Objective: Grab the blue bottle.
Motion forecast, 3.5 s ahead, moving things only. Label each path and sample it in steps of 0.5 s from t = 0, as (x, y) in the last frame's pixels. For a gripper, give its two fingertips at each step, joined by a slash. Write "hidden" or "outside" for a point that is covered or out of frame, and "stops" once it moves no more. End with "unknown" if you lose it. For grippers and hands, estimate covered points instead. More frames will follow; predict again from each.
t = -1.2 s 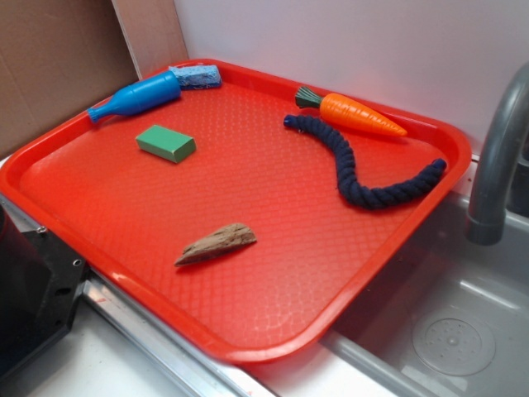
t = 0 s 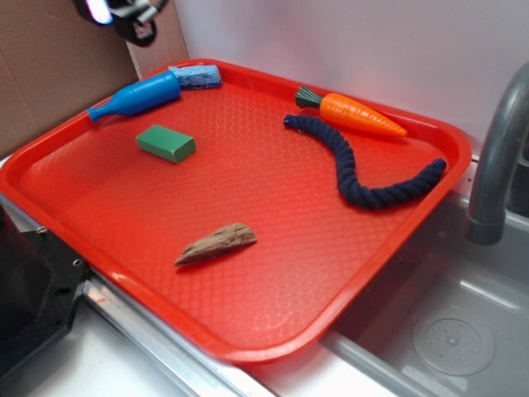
blue bottle: (138, 97) (138, 97) (138, 97) (139, 101) (139, 107) (118, 80) (83, 32) (43, 2)
robot's right gripper: (107, 24)/(142, 39) (143, 51)/(174, 69) (140, 61)/(170, 83) (152, 88)/(180, 109) (165, 96)/(190, 113) (161, 87)/(186, 101) (125, 24)/(164, 39) outside

